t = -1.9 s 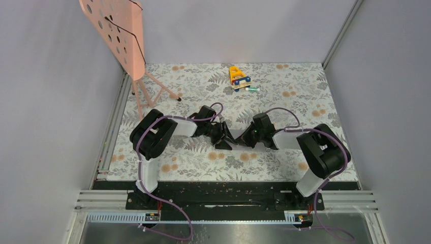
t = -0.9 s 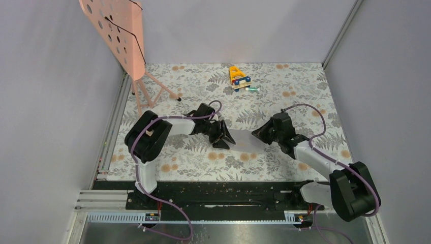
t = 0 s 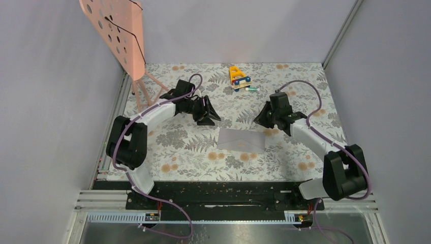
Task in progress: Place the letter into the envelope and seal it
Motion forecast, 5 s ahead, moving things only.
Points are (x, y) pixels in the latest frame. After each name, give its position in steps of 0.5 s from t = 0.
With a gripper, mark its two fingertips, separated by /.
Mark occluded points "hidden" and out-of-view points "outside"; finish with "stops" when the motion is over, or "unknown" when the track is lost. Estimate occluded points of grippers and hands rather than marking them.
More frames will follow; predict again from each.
robot's left gripper: (215, 124)/(221, 120) (230, 138)/(236, 134) (229, 142)/(234, 138) stops
robot's right gripper: (254, 120)/(255, 121) (240, 138)/(240, 138) (240, 140)/(240, 140) (240, 141)/(240, 141) (241, 142)/(241, 142) (237, 142)/(237, 142) (247, 142)/(247, 142) (239, 140)/(239, 140) (245, 141)/(245, 141) (237, 143)/(237, 143) (253, 142)/(253, 142)

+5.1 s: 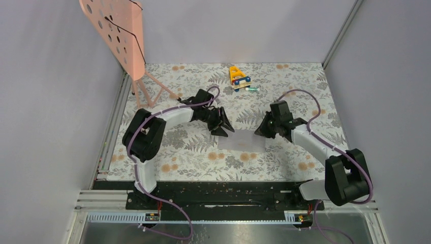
green and white glue stick: (253, 89) (253, 89) (253, 89) (253, 89) (253, 89) (243, 97) (235, 103) (230, 106) (226, 108) (224, 116) (234, 109)
robot's left gripper: (228, 135)/(234, 131) (221, 118)/(227, 113) (218, 121)/(224, 116) (217, 121)/(224, 117) (215, 123)/(221, 118) (214, 125)/(221, 120) (210, 125)/(221, 117) (215, 114)/(228, 108) (221, 109)/(230, 105) (225, 111)/(227, 110) (237, 113)/(239, 113)
robot's right gripper: (255, 132)/(256, 133) (257, 97)/(264, 99) (255, 82)/(263, 84) (253, 79)/(260, 84) (249, 79)/(254, 85) (251, 90)/(257, 97) (253, 103)/(261, 110) (262, 106)/(272, 112) (267, 116)/(277, 123) (268, 117)/(278, 124) (262, 119)/(272, 125)

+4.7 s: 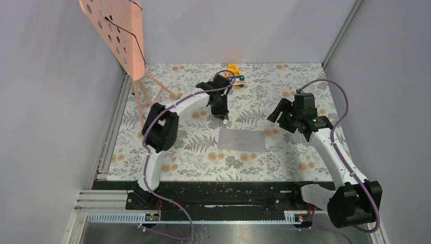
green and white glue stick: (224, 116) (242, 103) (240, 87) (241, 88) (241, 88) (241, 88) (241, 88) (240, 88) (239, 89) (238, 88) (237, 86)
robot's left gripper: (225, 118)/(227, 118) (242, 106)/(243, 106) (241, 90)/(241, 90) (243, 91)/(243, 91) (243, 91)/(243, 91) (243, 91)/(243, 90) (242, 91)/(242, 91) (244, 92)/(244, 91) (245, 92)/(244, 91) (244, 90)/(244, 89) (244, 87)/(243, 86)
robot's right gripper: (268, 118)/(280, 124) (255, 110)/(262, 114) (255, 100)/(252, 101) (243, 104)/(239, 103) (239, 102)/(237, 102) (239, 100)/(237, 99) (237, 98)/(236, 98) (236, 99)/(235, 99) (236, 101)/(235, 101) (240, 102)/(235, 102) (242, 97)/(235, 97)

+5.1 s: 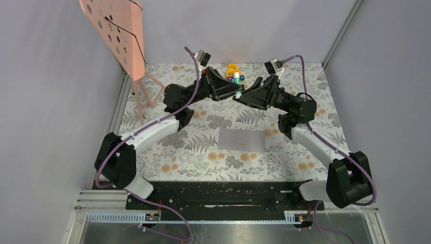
green and white glue stick: (237, 85) (236, 85) (235, 87) (238, 92) (236, 92) (232, 89) (224, 96) (224, 96) (224, 94) stops
robot's left gripper: (244, 86)/(242, 86) (243, 86)/(241, 85) (241, 89)/(241, 88) (243, 98)/(244, 97) (241, 97)/(242, 96) (237, 89)/(238, 89) (231, 97)/(229, 99) (230, 98)/(228, 100) (231, 95)/(229, 97) stops
robot's right gripper: (240, 97)/(233, 97) (235, 95)/(232, 95) (234, 98)/(233, 98) (237, 107)/(239, 106) (236, 105)/(240, 104) (233, 121)/(249, 112) (233, 115)/(232, 108) (233, 106)/(225, 101) (225, 109)/(219, 106) (222, 108)/(219, 107) (222, 106)/(222, 104)

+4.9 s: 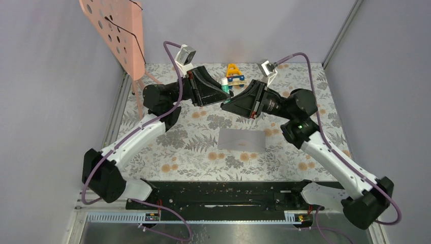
green and white glue stick: (226, 92) (226, 92) (225, 90) (223, 88) (218, 95) (216, 102) (216, 102) (217, 101) (216, 100) (221, 95) (226, 90)
robot's left gripper: (232, 93)/(231, 94) (232, 93)/(232, 94) (230, 86)/(231, 87) (230, 89)/(231, 90) (227, 96)/(224, 99) (223, 104)/(220, 107) (223, 104)/(219, 107) (224, 102)/(221, 105) (224, 102)/(221, 105) (228, 95)/(226, 98) (231, 90)/(231, 91)
robot's right gripper: (222, 105)/(221, 104) (220, 104)/(224, 102) (222, 95)/(226, 93) (217, 118)/(235, 104) (224, 124)/(225, 112) (220, 115)/(213, 108) (220, 111)/(213, 105) (216, 118)/(209, 113) (212, 116)/(209, 114) (214, 107)/(215, 105) (214, 109)/(230, 101)

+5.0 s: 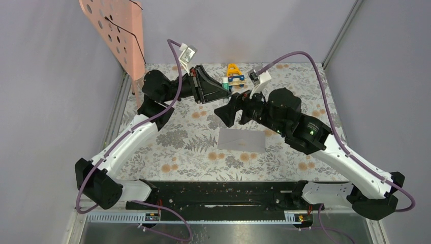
green and white glue stick: (226, 90) (218, 104) (218, 124) (220, 129) (221, 130) (222, 131) (222, 131) (217, 127) (205, 120) (201, 120) (202, 119)
robot's left gripper: (231, 90)/(231, 91) (221, 107)/(223, 107) (219, 130)/(221, 131) (221, 132)/(223, 133) (223, 133)/(225, 133) (224, 133)/(226, 134) (224, 133)/(226, 134) (224, 132)/(226, 133) (209, 119)/(211, 118) (204, 121)/(207, 119) (205, 119)/(208, 117)
robot's right gripper: (215, 109)/(231, 101) (268, 120)/(280, 122) (259, 122)/(273, 124) (260, 121)/(272, 123) (260, 117)/(268, 118) (262, 118)/(265, 119) (256, 124)/(258, 124) (250, 124)/(254, 124) (235, 99)/(248, 100) (225, 92)/(237, 92) (224, 99)/(234, 98)

